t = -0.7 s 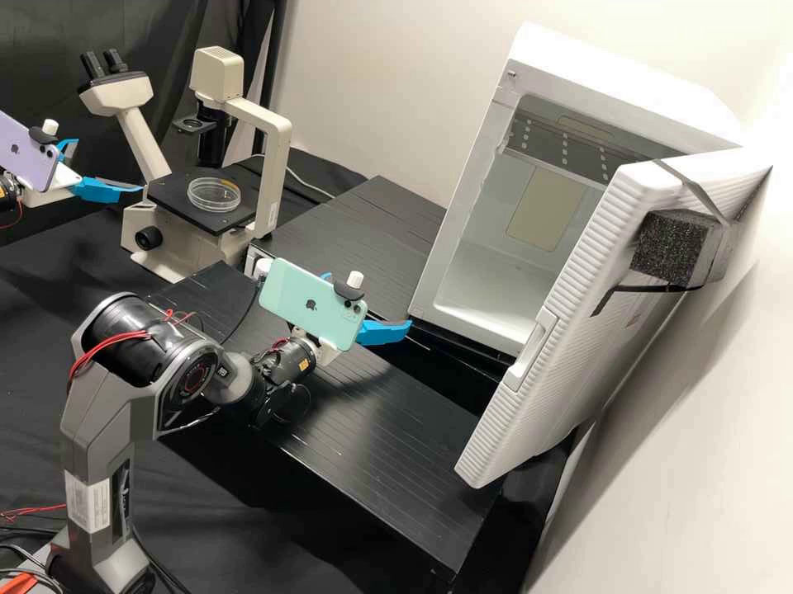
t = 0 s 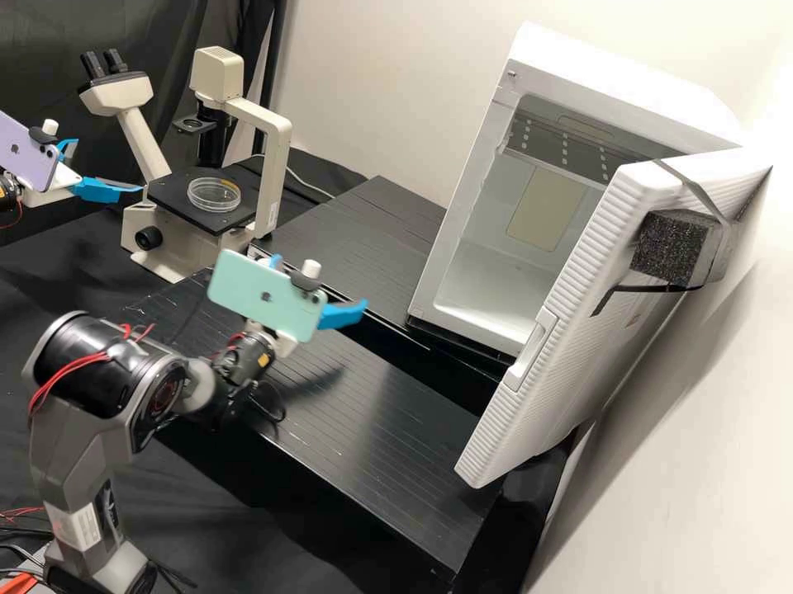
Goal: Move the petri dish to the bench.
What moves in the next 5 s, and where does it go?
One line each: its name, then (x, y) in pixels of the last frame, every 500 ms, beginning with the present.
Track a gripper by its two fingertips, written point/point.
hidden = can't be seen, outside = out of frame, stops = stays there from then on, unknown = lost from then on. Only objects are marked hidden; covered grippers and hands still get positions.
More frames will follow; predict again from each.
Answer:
clear petri dish: (214, 194) (214, 194) (214, 194) (214, 194) (214, 194) (214, 194) (214, 194) (213, 193) (213, 193) (214, 195) (222, 210)
robot's right gripper: (358, 300)/(257, 250) (277, 216)/(159, 185) (256, 191)/(144, 164) (252, 197)/(149, 167) (245, 201)/(146, 171) (246, 211)/(150, 183) (251, 211)/(158, 182) (237, 205)/(178, 187) stops

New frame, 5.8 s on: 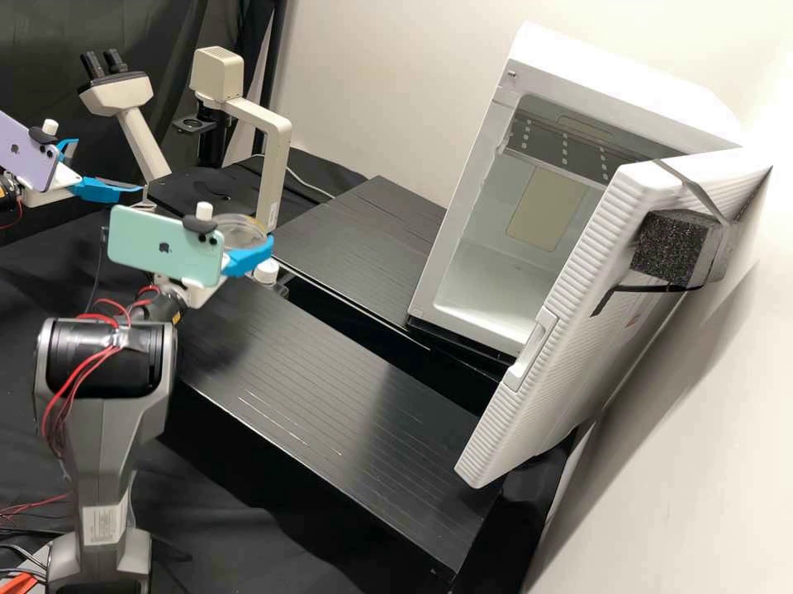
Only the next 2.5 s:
clear petri dish: (237, 235) (284, 322) (313, 358) stops
robot's right gripper: (273, 248)/(204, 224) (317, 338)/(256, 306) (342, 367)/(286, 329) (349, 383)/(263, 320) (342, 366)/(251, 302) (336, 353)/(238, 283)

